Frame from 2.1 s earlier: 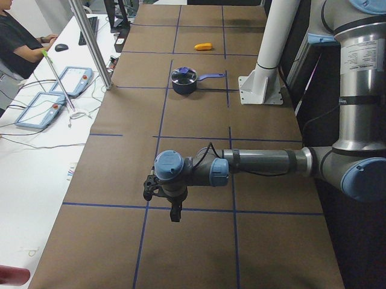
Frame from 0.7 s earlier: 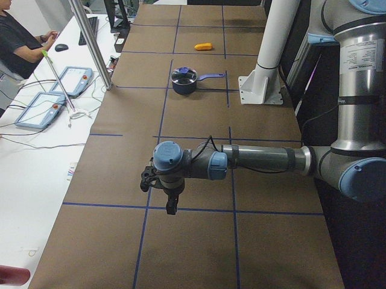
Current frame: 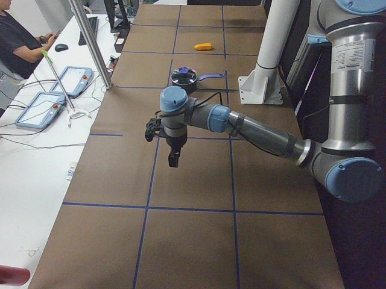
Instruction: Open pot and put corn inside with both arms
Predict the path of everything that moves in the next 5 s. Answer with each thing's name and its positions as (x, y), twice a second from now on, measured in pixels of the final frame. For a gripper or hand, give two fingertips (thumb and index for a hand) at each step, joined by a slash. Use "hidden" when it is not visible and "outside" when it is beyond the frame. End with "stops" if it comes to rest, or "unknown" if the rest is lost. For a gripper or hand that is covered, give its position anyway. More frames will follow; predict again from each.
robot's left gripper: (176, 165)/(180, 147) (179, 130)/(182, 115) (187, 98)/(188, 86) (190, 80)/(189, 70) (187, 69)/(186, 60) (185, 71)/(184, 61) (185, 72)/(185, 63) (186, 74)/(185, 65) (186, 75)/(185, 66) (185, 76)/(184, 68) (185, 73)/(185, 67)

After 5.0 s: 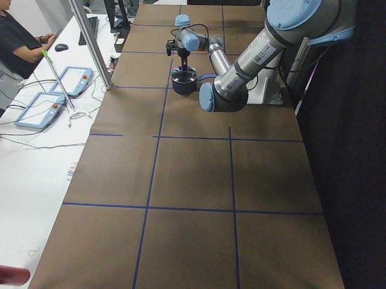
glass lid with blue knob: (184, 74) (184, 80) (185, 86) (185, 93) (185, 102) (184, 111) (187, 117) (189, 122) stops
robot's left gripper: (185, 74)/(185, 67) (187, 70)/(186, 64) (185, 80)/(185, 73) (186, 93)/(186, 85) (186, 103)/(186, 96) (185, 112)/(185, 104) (188, 118)/(187, 110) (190, 122)/(189, 114) (191, 122)/(190, 112) (192, 118)/(191, 106) (196, 110)/(195, 98)
robot's right gripper: (191, 2)/outside (191, 2)/outside (190, 1)/outside (190, 1)/outside (188, 5)/(189, 2) (187, 13)/(188, 10) (187, 22)/(189, 19) (188, 27)/(190, 23) (189, 29)/(190, 25) (191, 35)/(193, 30) (196, 43)/(197, 38)

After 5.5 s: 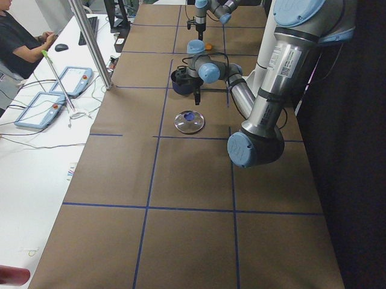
yellow corn cob: (203, 46) (203, 46) (203, 46) (201, 46) (193, 43) (185, 40) (183, 49) (183, 61) (184, 69) (185, 77) (185, 81)
robot's left gripper: (197, 105)/(196, 93) (198, 102)/(196, 90) (198, 100)/(197, 89) (195, 99)/(194, 87) (189, 105)/(190, 93) (184, 114)/(185, 102) (175, 125)/(179, 112) (166, 137)/(172, 124) (164, 142)/(171, 128) (165, 145)/(172, 131) (165, 148)/(171, 134)
robot's right gripper: (201, 48)/(201, 42) (204, 49)/(204, 43) (205, 49)/(205, 45) (203, 47)/(203, 44) (193, 43)/(194, 41) (185, 42)/(185, 40) (182, 52)/(183, 49) (183, 65)/(185, 62) (185, 71)/(186, 68) (183, 75)/(185, 72) (183, 75)/(185, 68)

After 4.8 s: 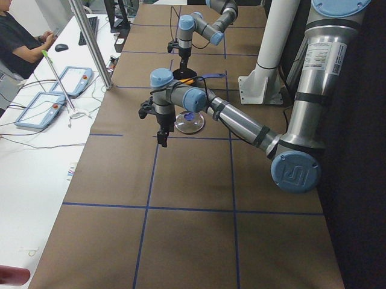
human hand on the right: (52, 36)/(57, 36) (52, 36)/(57, 36) (52, 36)/(57, 36) (52, 36)/(57, 36) (52, 36)/(57, 35) (52, 35)/(57, 35) (52, 35)/(57, 35) (52, 36)/(57, 35) (52, 38)/(57, 36) (52, 39)/(57, 37) (50, 44)/(54, 43)
robot's left gripper: (165, 147)/(172, 133) (162, 155)/(169, 139) (164, 181)/(169, 162) (172, 194)/(175, 174) (174, 201)/(176, 180) (175, 208)/(178, 187) (176, 213)/(180, 191) (177, 214)/(181, 192) (176, 214)/(180, 192) (177, 215)/(180, 193) (175, 218)/(179, 196)
robot's right gripper: (183, 76)/(185, 69) (181, 69)/(184, 62) (178, 50)/(180, 44) (175, 35)/(175, 29) (175, 25)/(175, 20) (177, 16)/(177, 12) (184, 7)/(184, 4) (190, 5)/(190, 2) (193, 5)/(193, 1) (191, 2)/outside (191, 2)/outside

